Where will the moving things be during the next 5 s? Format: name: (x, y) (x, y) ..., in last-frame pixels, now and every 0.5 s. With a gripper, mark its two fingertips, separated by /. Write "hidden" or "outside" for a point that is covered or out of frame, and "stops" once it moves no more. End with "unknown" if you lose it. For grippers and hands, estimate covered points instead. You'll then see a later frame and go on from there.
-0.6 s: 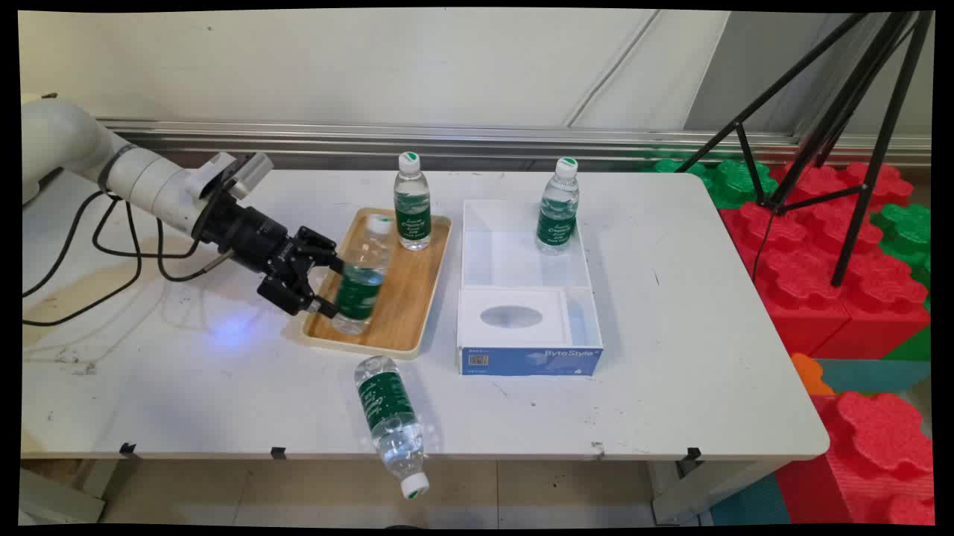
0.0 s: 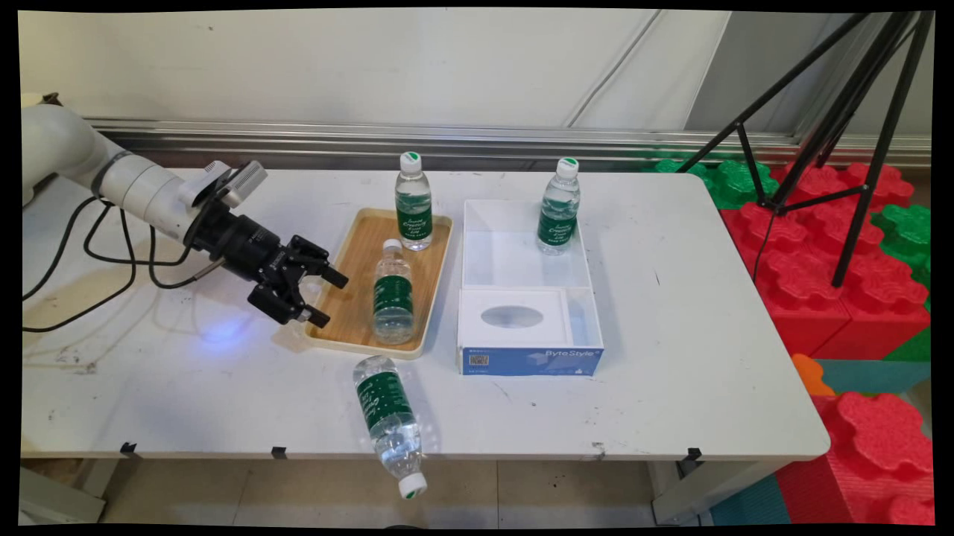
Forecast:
black two-finger gripper: (346, 283)/(326, 323) (353, 265)/(335, 304) (366, 245)/(350, 282) (416, 210)/(405, 246) (464, 182)/(458, 219) (502, 163)/(500, 201) (531, 155)/(529, 192) (549, 160)/(548, 196) (559, 166)/(557, 202) (564, 174)/(565, 210) (566, 181)/(569, 217)

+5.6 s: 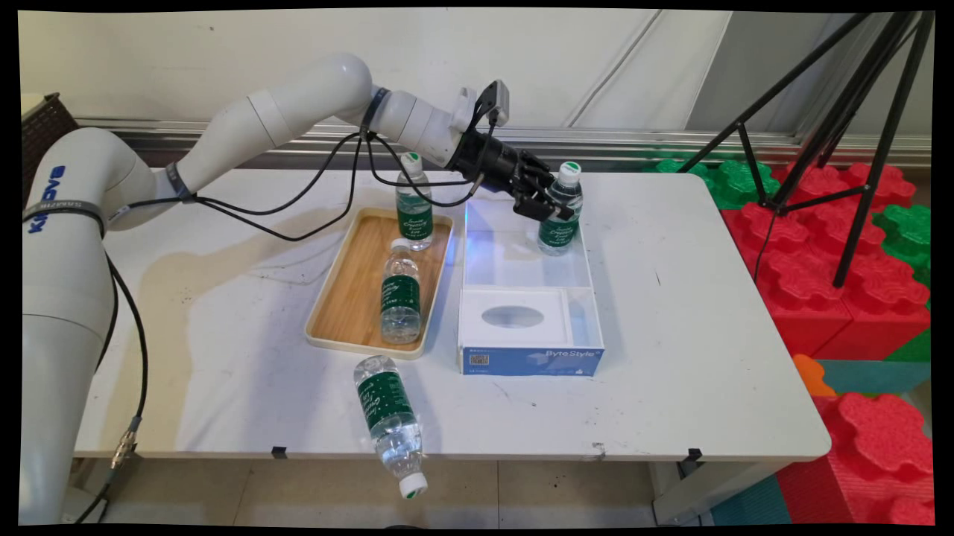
water bottle with green label: (562, 211) (559, 199) (556, 179) (544, 141) (510, 116) (458, 119) (403, 154) (373, 184) (373, 191) (374, 198) (374, 203)
black two-finger gripper: (568, 189)/(571, 214) (567, 177)/(568, 202) (566, 156)/(566, 181) (555, 116)/(553, 139) (521, 89)/(518, 111) (469, 93)/(464, 114) (412, 129)/(406, 151) (383, 160)/(376, 183) (384, 168)/(378, 191) (385, 176)/(379, 199) (386, 180)/(380, 204)

